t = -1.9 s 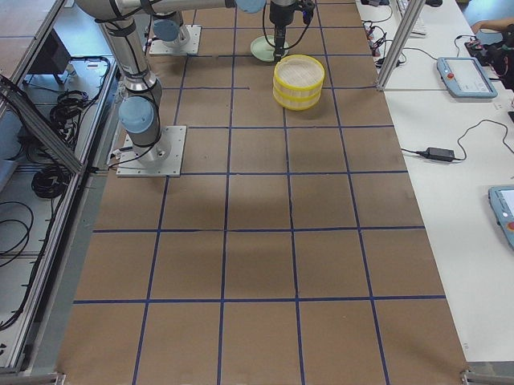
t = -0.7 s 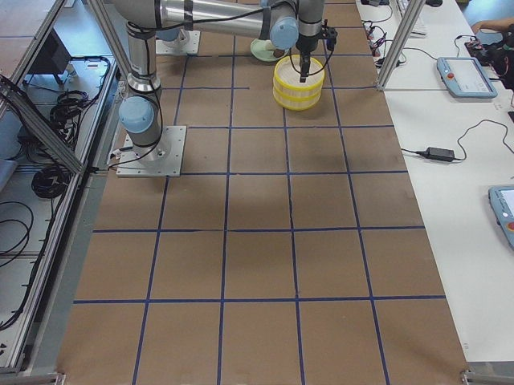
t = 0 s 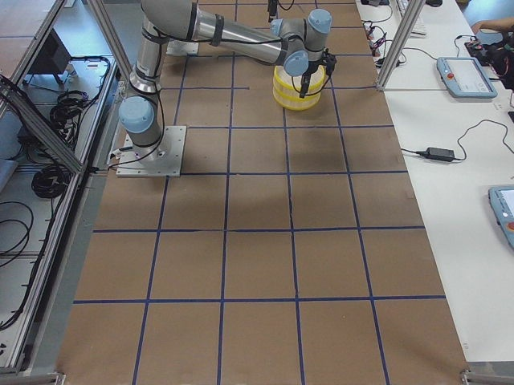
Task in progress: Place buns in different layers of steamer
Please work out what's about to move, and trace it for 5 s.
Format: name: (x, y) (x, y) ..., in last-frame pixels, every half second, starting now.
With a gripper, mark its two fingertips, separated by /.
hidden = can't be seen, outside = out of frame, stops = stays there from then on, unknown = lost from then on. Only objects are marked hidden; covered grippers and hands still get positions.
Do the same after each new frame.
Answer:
yellow upper steamer layer: (299, 77) (299, 77) (299, 79) (298, 80) (297, 81) (295, 81) (293, 90) (291, 100) (289, 110) stops
robot's left gripper: (269, 11)/(270, 21) (270, 25)/(271, 35) (271, 35)/(272, 45) (272, 40)/(272, 46) (280, 34)/(280, 35) (286, 19)/(286, 20) (288, 30)/(288, 31) (296, 59)/(297, 59) (299, 70)/(300, 71) (298, 63)/(302, 69) (296, 64)/(302, 69)
robot's right gripper: (304, 81)/(302, 96) (302, 84)/(300, 99) (302, 93)/(301, 99) (301, 95)/(301, 97) (298, 89)/(298, 91) (297, 96)/(296, 98) (294, 122)/(294, 124) stops

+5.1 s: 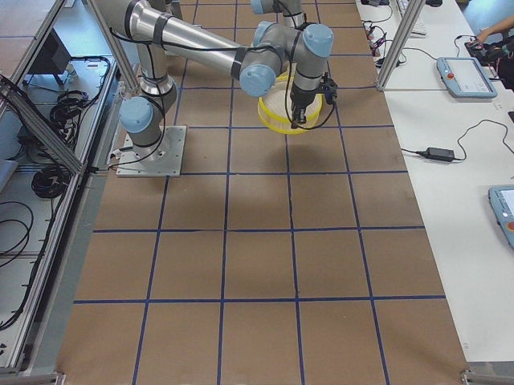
yellow upper steamer layer: (290, 109) (292, 102) (295, 94) (299, 86) (304, 77) stops
robot's left gripper: (295, 65)/(302, 70) (294, 67)/(301, 72) (307, 35)/(306, 43) (290, 2)/(290, 10) outside outside outside outside outside/(275, 6) (277, 9)/(276, 18) (280, 25)/(281, 33)
robot's right gripper: (294, 126)/(294, 128) (294, 125)/(294, 127) (296, 114)/(296, 116) (299, 91)/(299, 93) (301, 89)/(301, 91) (299, 94)/(298, 95) stops

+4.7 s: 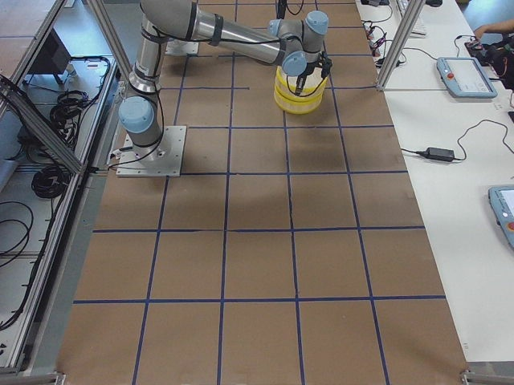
brown bun: hidden hidden hidden hidden hidden hidden hidden hidden (294, 39) (296, 56) (297, 65)
robot's left gripper: (278, 16)/(278, 25) (280, 30)/(281, 39) (278, 40)/(280, 49) (277, 45)/(279, 53) (279, 47)/(280, 49) (282, 31)/(282, 32) (277, 4)/(277, 5) (279, 6)/(279, 6) (293, 38)/(294, 39) (298, 61)/(299, 62) (299, 53)/(304, 58)
robot's right gripper: (298, 93)/(297, 94) (297, 93)/(297, 95) (297, 94)/(297, 96) (297, 95)/(297, 96) (297, 95)/(297, 96) (298, 93)/(297, 98) (303, 77)/(300, 90) (289, 48)/(287, 64) (279, 42)/(277, 58) stops

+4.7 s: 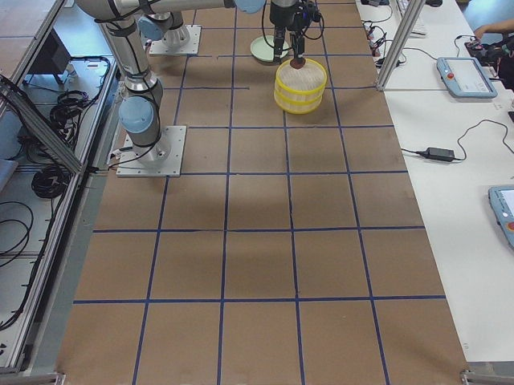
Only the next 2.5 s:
brown bun: (297, 63) (297, 67) (296, 72) stops
robot's left gripper: (298, 59)/(301, 62) (302, 48)/(306, 53) (302, 18)/(304, 24) outside outside outside

